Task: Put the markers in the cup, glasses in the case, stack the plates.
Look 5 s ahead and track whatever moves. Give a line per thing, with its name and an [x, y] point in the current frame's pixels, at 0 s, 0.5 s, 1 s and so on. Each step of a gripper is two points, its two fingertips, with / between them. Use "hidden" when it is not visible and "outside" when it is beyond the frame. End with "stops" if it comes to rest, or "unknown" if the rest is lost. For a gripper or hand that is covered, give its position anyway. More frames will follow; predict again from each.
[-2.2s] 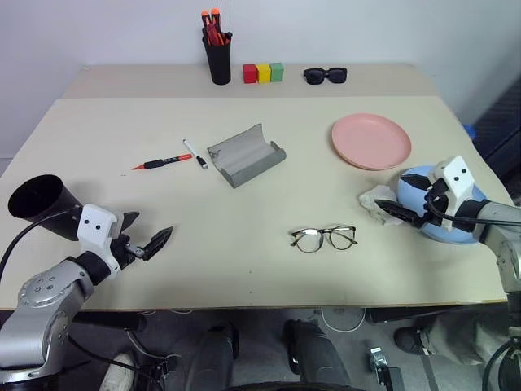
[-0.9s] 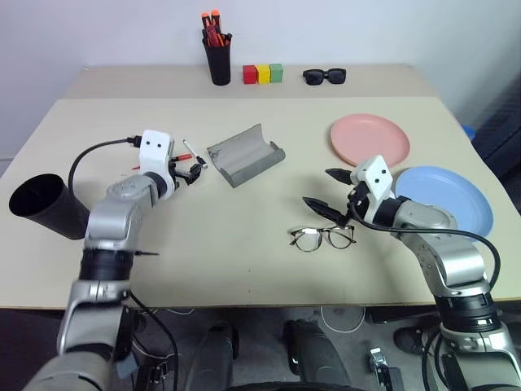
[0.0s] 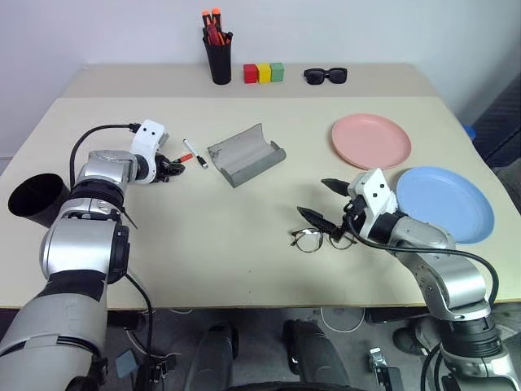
red and black marker: [164, 165] [168, 153] [163, 129] [157, 105] hidden hidden hidden [63, 195] [64, 200] stops
left gripper: [169, 160]/[184, 168] [169, 147]/[177, 149] [161, 123]/[169, 125] [154, 100]/[160, 101] [50, 125]/[53, 126] [0, 148]/[0, 150] [0, 146]/[12, 142] [34, 129]/[73, 119] [122, 116]/[168, 109] [184, 158]/[204, 153] [184, 143]/[192, 140]
right gripper: [321, 180]/[296, 207] [309, 180]/[286, 209] [294, 179]/[274, 211] [279, 179]/[261, 213] [245, 174]/[230, 213] [234, 174]/[219, 215] [237, 177]/[222, 216] [246, 175]/[229, 211] [262, 167]/[244, 201] [275, 167]/[255, 198] [278, 168]/[259, 199]

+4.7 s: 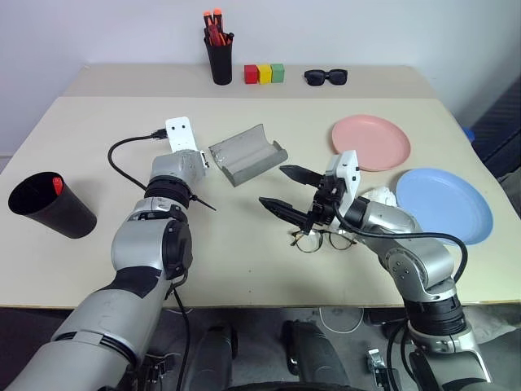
white marker with black cap: [196, 154] hidden hidden hidden [14, 177] hidden hidden hidden hidden hidden hidden
grey glasses case: [247, 156] [247, 156] [247, 156] [247, 156] [247, 156] [247, 156] [247, 156] [249, 156] [252, 160] [245, 187] [245, 197]
left gripper: [191, 156]/[199, 152] [180, 135]/[188, 132] [30, 114]/[36, 111] [0, 150]/[6, 148] [10, 175]/[18, 171] [2, 183]/[26, 164] [171, 145]/[200, 156] [238, 157]/[264, 175] [251, 173]/[261, 179] [235, 201]/[241, 209] [234, 205]/[240, 216]
right gripper: [278, 167]/[258, 198] [278, 169]/[259, 200] [245, 160]/[230, 200] [229, 165]/[215, 208] [228, 168]/[214, 210] [231, 168]/[216, 211] [292, 157]/[273, 193] [350, 179]/[325, 211] [366, 188]/[338, 219] [349, 192]/[324, 225] [343, 192]/[319, 226]

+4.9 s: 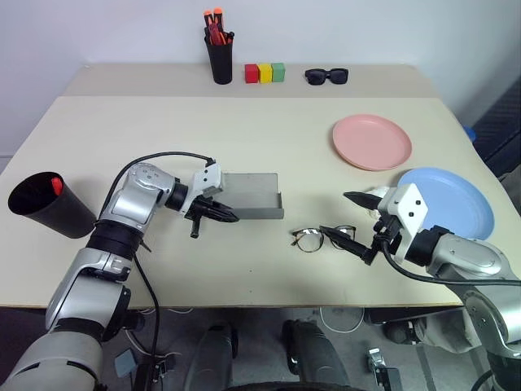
clear-lens eyeglasses: [324, 239] [324, 239] [324, 239] [325, 234] [324, 231] [323, 230] [320, 226] [313, 219] [257, 191] [248, 198] [256, 204]
left gripper: [232, 210]/[239, 220] [241, 186]/[243, 200] [257, 246]/[260, 266] [257, 245]/[260, 264] [254, 245]/[259, 263] [254, 243]/[259, 261] [250, 240]/[256, 258] [243, 238]/[250, 255] [203, 225]/[212, 239] [192, 218]/[203, 231] [192, 217]/[203, 231]
right gripper: [343, 194]/[318, 226] [343, 187]/[322, 223] [335, 200]/[325, 239] [330, 216]/[327, 231] [326, 222]/[325, 231] [324, 213]/[323, 230] [319, 208]/[318, 222] [311, 210]/[311, 214] [258, 181]/[258, 185] [251, 189]/[251, 194] [258, 195]/[258, 201]

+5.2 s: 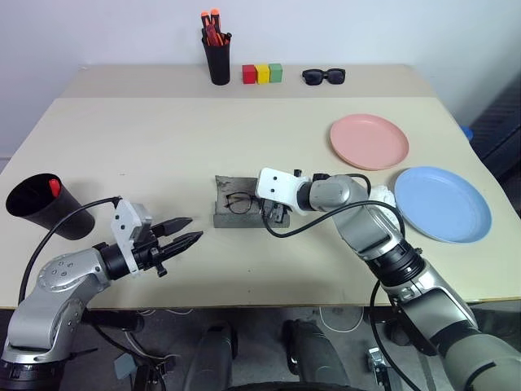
grey glasses case: [252, 203] [252, 203] [252, 203] [252, 207] [252, 214] stops
pink plate: [371, 142] [371, 142] [371, 142] [371, 142] [371, 142] [372, 140] [378, 131] [384, 122] [411, 143] [436, 186] [445, 204]
left gripper: [193, 219]/[204, 232] [203, 194]/[206, 196] [250, 148]/[253, 152] [244, 176]/[247, 179] [238, 193]/[242, 196] [244, 203]/[247, 207] [257, 205]/[260, 209] [270, 208]/[272, 212] [282, 214]/[285, 217] [291, 222]/[293, 226] [294, 224]/[296, 228]
right gripper: [257, 194]/[257, 201] [271, 174]/[266, 210] [311, 197]/[304, 233] [327, 208]/[316, 243] [334, 196]/[318, 227] [347, 180]/[328, 204] [358, 166]/[346, 183] [370, 151]/[364, 161] [399, 161]/[392, 172] [415, 179]/[398, 202] [382, 193]/[365, 213]

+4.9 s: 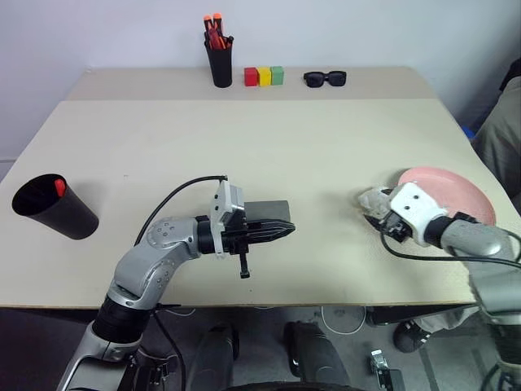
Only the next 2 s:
crumpled white tissue: [381, 204] [395, 203] [441, 196] [434, 212] [431, 214]
left gripper: [295, 225]/[296, 228] [294, 223]/[295, 227] [296, 223]/[298, 227] [268, 202]/[270, 205] [181, 191]/[184, 194]
right gripper: [382, 191]/[363, 214] [393, 200]/[387, 207] [438, 191]/[432, 199] [437, 175]/[406, 199] [373, 169]/[349, 196]

